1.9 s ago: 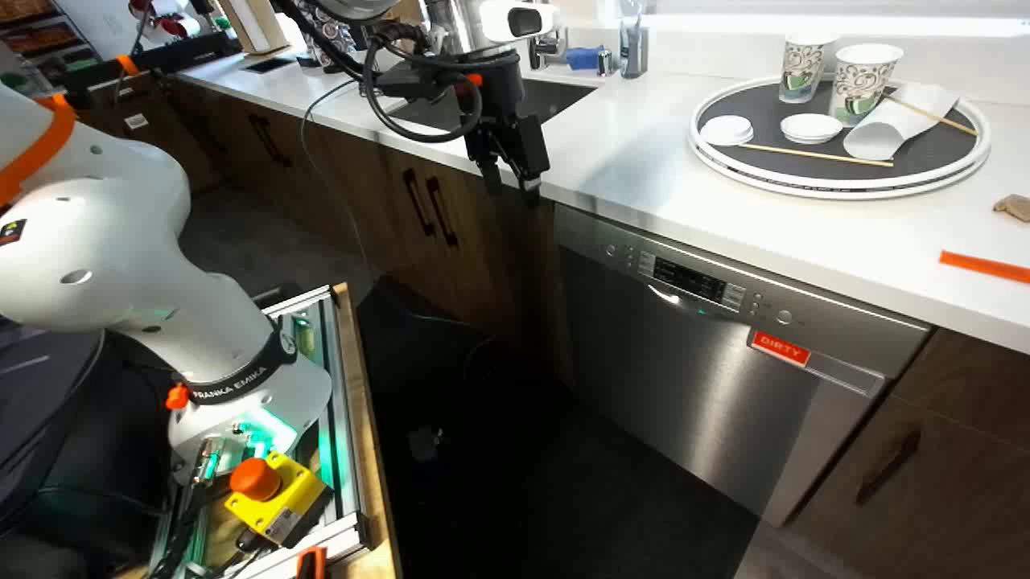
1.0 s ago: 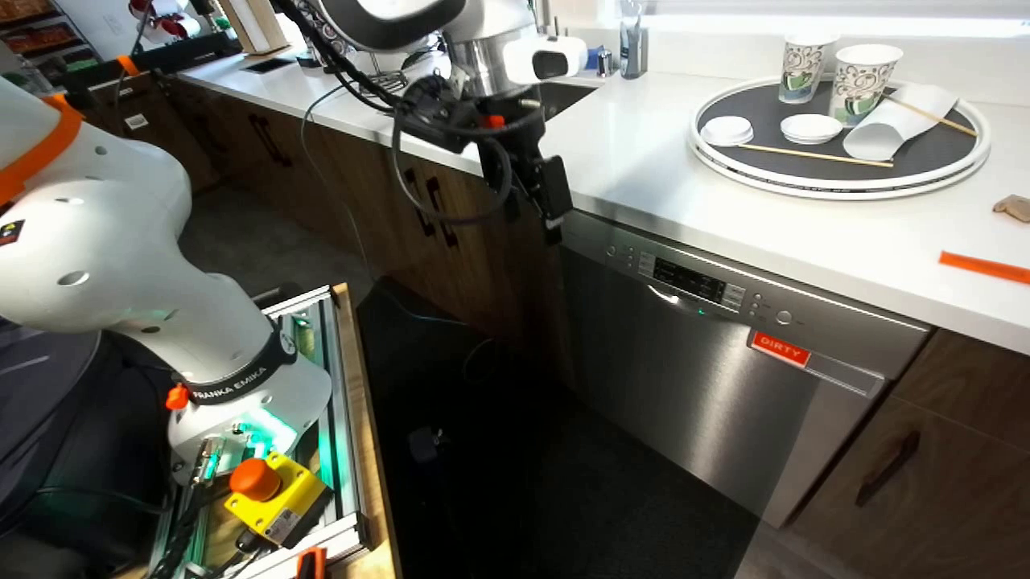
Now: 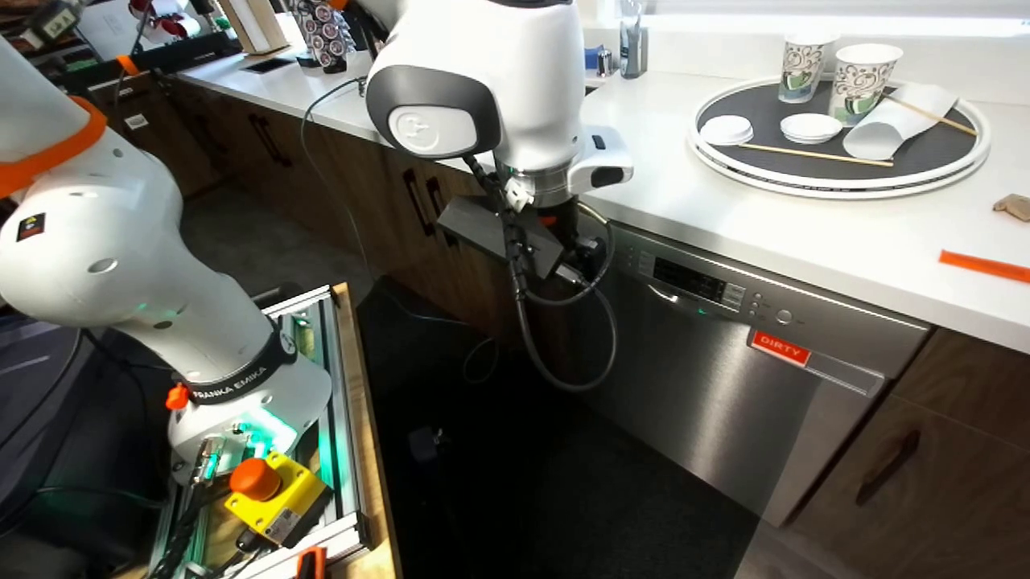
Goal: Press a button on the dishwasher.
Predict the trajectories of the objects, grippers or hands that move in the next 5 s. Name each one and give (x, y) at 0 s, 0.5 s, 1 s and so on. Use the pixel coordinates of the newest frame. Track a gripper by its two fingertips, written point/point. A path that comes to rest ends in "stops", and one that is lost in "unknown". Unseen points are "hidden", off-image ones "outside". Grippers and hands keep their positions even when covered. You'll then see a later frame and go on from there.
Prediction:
gripper: (578, 291)/(526, 264) (605, 299)/(554, 271) (648, 335)/(599, 300) (687, 337)/(637, 301) (696, 349)/(645, 313) (725, 349)/(673, 315) (734, 334)/(710, 322) (735, 311)/(734, 311) (736, 302)/(735, 302) stops

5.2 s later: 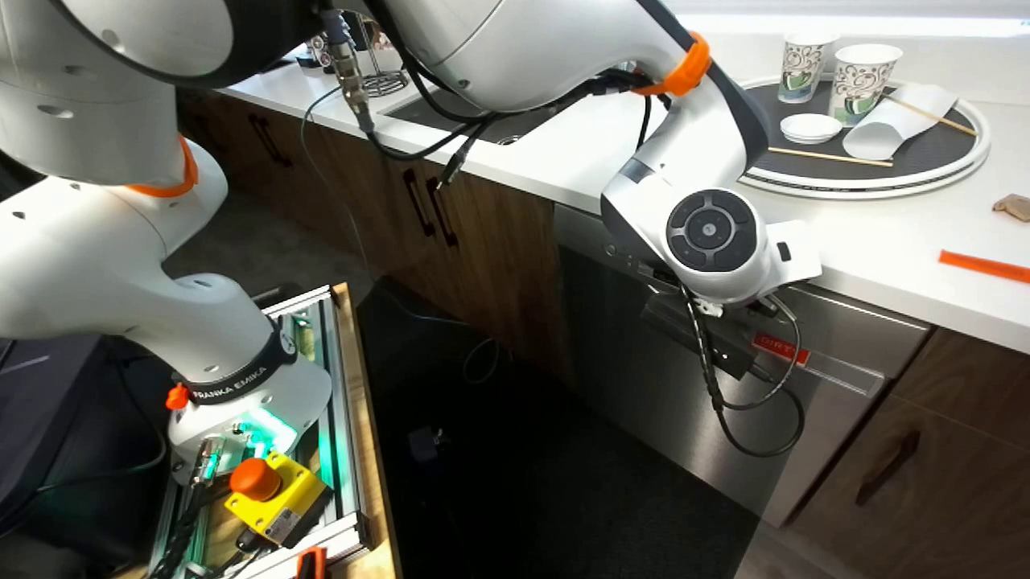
gripper: (734, 297)/(734, 297) (734, 296)/(733, 295) (732, 295)/(732, 295) (732, 295)/(731, 295) (732, 296)/(732, 295) (722, 308)/(722, 308) (724, 318)/(723, 317) (722, 306)/(721, 306) (724, 304)/(723, 304) stops

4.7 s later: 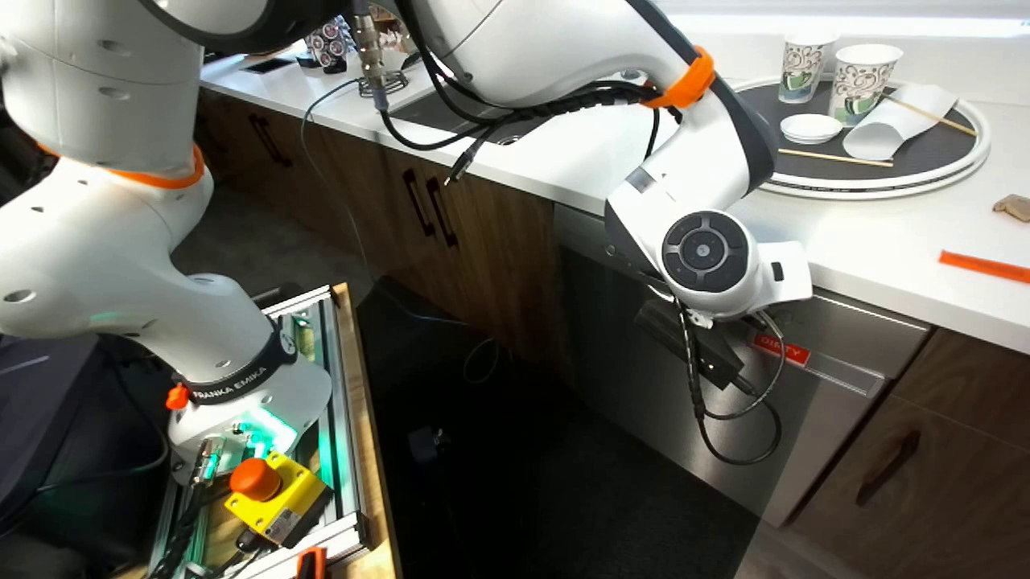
gripper: (729, 305)/(729, 305) (733, 304)/(733, 304) (732, 304)/(732, 304) (732, 304)/(731, 303) (732, 304)/(731, 304) (731, 309)/(730, 309) (722, 329)/(722, 328) (715, 328)/(715, 328) (724, 318)/(723, 318) stops

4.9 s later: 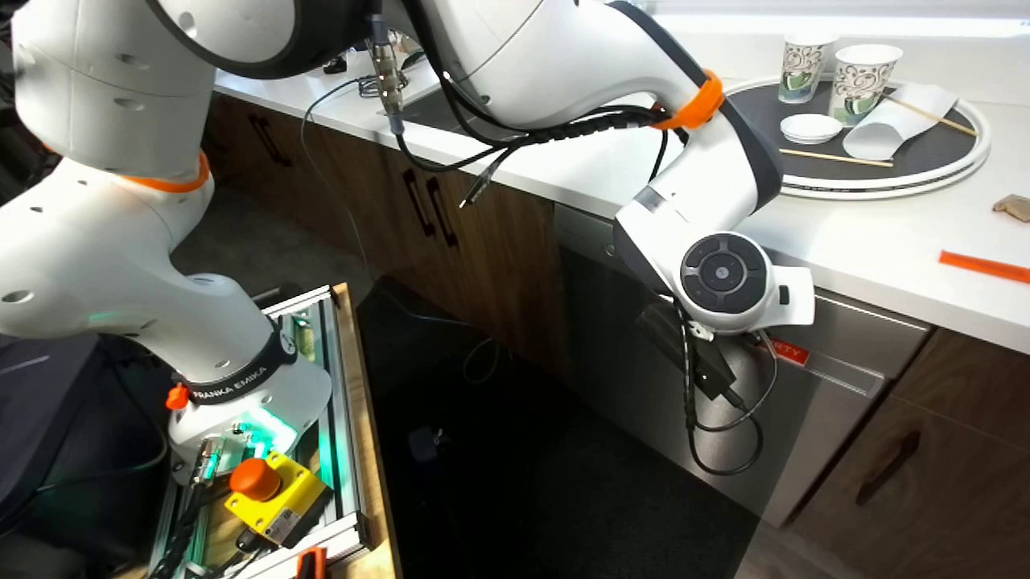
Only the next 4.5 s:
gripper: (725, 315)/(725, 315) (725, 315)/(725, 315) (726, 315)/(726, 315) (727, 315)/(727, 315) (727, 315)/(727, 315) (735, 326)/(734, 326) (723, 356)/(719, 354) (716, 376)/(683, 354) (705, 363)/(653, 332) (695, 346)/(642, 314)

